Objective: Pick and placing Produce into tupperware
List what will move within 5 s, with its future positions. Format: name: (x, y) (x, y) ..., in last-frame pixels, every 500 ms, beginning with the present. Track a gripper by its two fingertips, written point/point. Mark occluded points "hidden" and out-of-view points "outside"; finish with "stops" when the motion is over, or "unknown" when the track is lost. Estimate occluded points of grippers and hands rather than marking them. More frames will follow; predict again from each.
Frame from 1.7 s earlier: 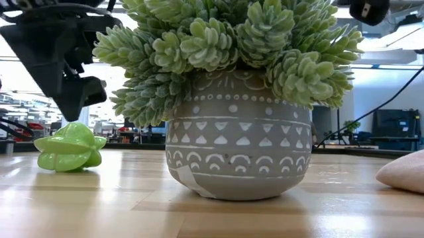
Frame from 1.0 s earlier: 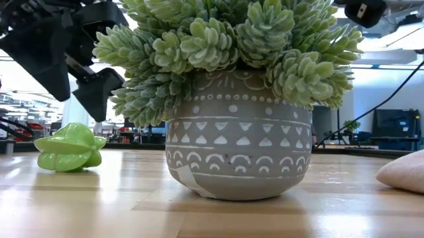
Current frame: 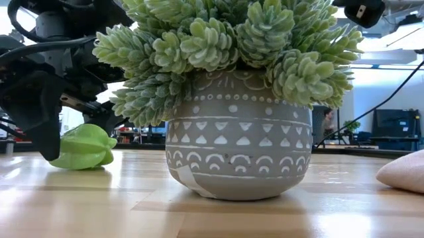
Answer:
green starfruit: (81, 147) (83, 147) (85, 147) (95, 147) (112, 147) (118, 143) (125, 137) hidden hidden hidden hidden
robot's left gripper: (98, 168)/(52, 163) (101, 168)/(57, 165) (101, 168)/(66, 166) (114, 157)/(84, 155) (130, 150)/(109, 147) (127, 150)/(107, 148) (142, 138)/(128, 134) (183, 100)/(178, 96) (214, 64)/(216, 64) (210, 70)/(215, 69) (214, 87)/(219, 84)
robot's right gripper: outside/(332, 2) outside/(332, 2) outside/(331, 1) outside/(331, 1) outside/(332, 0) outside outside/(336, 3) outside/(339, 9) (341, 5)/(337, 16) (326, 15)/(325, 23) (312, 25)/(313, 31)

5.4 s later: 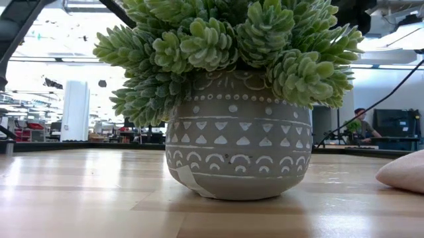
robot's left gripper: (211, 112)/(217, 109) (209, 120)/(216, 116) (209, 120)/(218, 115) (214, 111)/(221, 101) (210, 63)/(212, 48) (184, 46)/(183, 28) (150, 26)/(148, 5) (131, 18)/outside (131, 15)/outside (133, 12)/outside (133, 13)/outside
robot's right gripper: (307, 25)/(309, 32) (296, 46)/(299, 51) (292, 51)/(296, 55) (292, 52)/(296, 56) (278, 78)/(281, 82) (249, 101)/(256, 111) (237, 111)/(245, 124) (230, 112)/(239, 125) stops

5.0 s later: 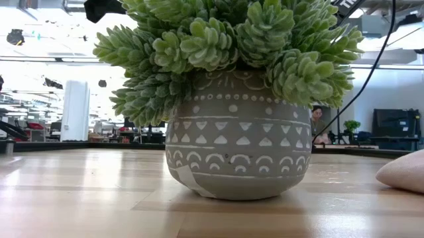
robot's right gripper: (229, 115)/(240, 127) (228, 114)/(240, 127) (229, 135)/(243, 146) (226, 136)/(239, 146) (226, 136)/(239, 147) stops

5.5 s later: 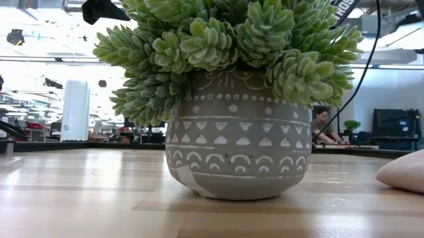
robot's left gripper: (131, 19)/outside (130, 20)/(133, 1) (130, 21)/(132, 1) (130, 21)/(133, 1) (135, 27)/(139, 10) (142, 28)/(147, 10) (140, 28)/(145, 10) (139, 29)/(145, 11) (145, 37)/(150, 23) (172, 41)/(171, 32) (185, 72)/(176, 71)
robot's right gripper: (215, 123)/(223, 133) (200, 93)/(205, 107) (211, 67)/(214, 81) (232, 82)/(236, 92) (236, 97)/(242, 104) (227, 115)/(234, 121) (224, 108)/(232, 116) (225, 96)/(234, 105) (237, 46)/(243, 59) (249, 11)/(250, 31) outside/(263, 15)

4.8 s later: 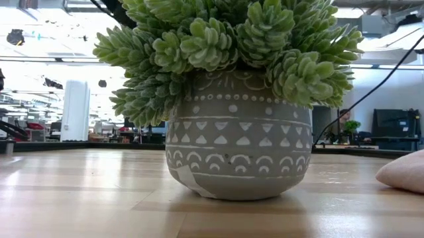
robot's left gripper: (179, 57)/(174, 52) (199, 90)/(186, 91) (230, 106)/(219, 109) (238, 126)/(228, 129) (250, 124)/(242, 127) (249, 146)/(242, 148) (251, 150)/(247, 153) (249, 151)/(246, 153) (247, 153)/(245, 154) (246, 152)/(245, 152) (257, 125)/(257, 124)
robot's right gripper: outside/(256, 11) outside/(286, 26) (323, 21)/(325, 41) (361, 60)/(365, 73) (376, 80)/(383, 93) (374, 75)/(381, 91) (374, 74)/(380, 90) (369, 74)/(376, 89) (362, 77)/(369, 91) (356, 77)/(364, 90) (351, 77)/(359, 88)

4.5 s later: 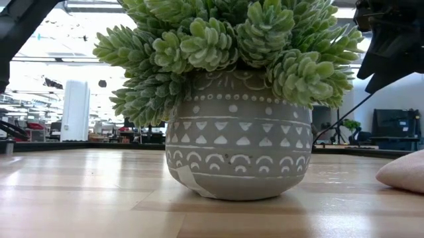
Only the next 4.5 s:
robot's left gripper: (246, 152)/(245, 152) (257, 125)/(257, 124) (247, 86)/(248, 84) (226, 96)/(227, 94) (204, 113)/(207, 111) (202, 105)/(205, 103) (201, 105)/(204, 103) (201, 111)/(206, 108) (205, 108)/(210, 104) (198, 66)/(198, 58)
robot's right gripper: (356, 77)/(364, 90) (351, 77)/(359, 88) (342, 75)/(351, 85) (341, 74)/(350, 84) (340, 74)/(349, 83) (338, 73)/(348, 83) (337, 72)/(347, 82) (327, 75)/(340, 83) (327, 75)/(340, 83) (320, 71)/(320, 81)

